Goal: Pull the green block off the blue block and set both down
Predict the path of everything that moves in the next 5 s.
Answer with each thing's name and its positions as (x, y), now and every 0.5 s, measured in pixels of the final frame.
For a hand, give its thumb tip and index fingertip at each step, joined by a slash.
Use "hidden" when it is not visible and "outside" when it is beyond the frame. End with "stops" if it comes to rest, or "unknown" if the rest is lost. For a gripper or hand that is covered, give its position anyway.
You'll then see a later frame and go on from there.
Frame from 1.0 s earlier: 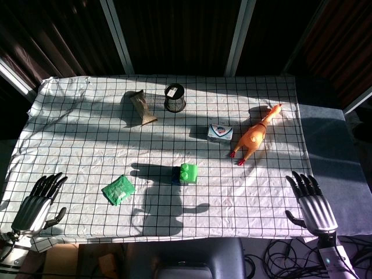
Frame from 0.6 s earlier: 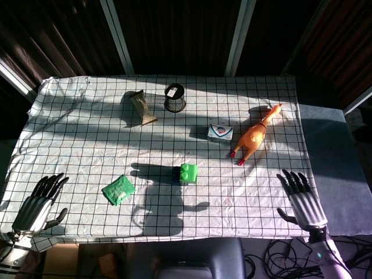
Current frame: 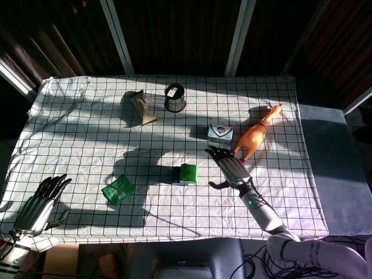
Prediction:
green block: (188, 174) (188, 174) (188, 173) (187, 173) (185, 168) (186, 161) (166, 165) (149, 168) (145, 168) (145, 168) (151, 162)
blue block: (180, 176) (180, 176) (180, 176) (179, 175) (177, 169) (173, 163) (151, 169) (135, 171) (130, 171) (129, 171) (128, 167)
left robot hand: (67, 210)/(71, 179) (68, 211)/(72, 180) (67, 211)/(70, 180) (66, 211)/(70, 180) (68, 211)/(72, 180) (81, 206)/(82, 168) (109, 196)/(116, 165) (130, 192)/(132, 163) (135, 188)/(129, 165) (139, 183)/(126, 166) (133, 180)/(120, 164)
right robot hand: (209, 183)/(205, 150) (196, 183)/(192, 153) (189, 182)/(187, 161) (188, 181)/(187, 162) (187, 178)/(185, 158) (189, 173)/(186, 150) (169, 176)/(167, 152) (153, 179)/(151, 154) (149, 180)/(147, 156) (149, 179)/(147, 154) (155, 173)/(154, 148)

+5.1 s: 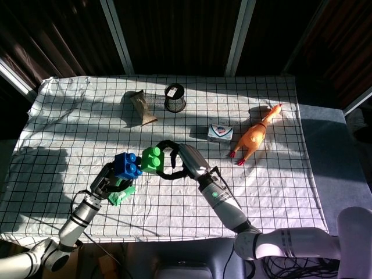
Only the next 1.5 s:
green block: (152, 160) (181, 149) (203, 162) (211, 175)
blue block: (127, 166) (116, 167) (114, 178) (121, 187)
left robot hand: (131, 180)/(119, 164) (120, 181)/(109, 163) (111, 190)/(110, 168) (115, 198)/(121, 176)
right robot hand: (157, 172)/(156, 147) (184, 161)/(185, 137) (206, 172)/(205, 151) (216, 183)/(212, 157)

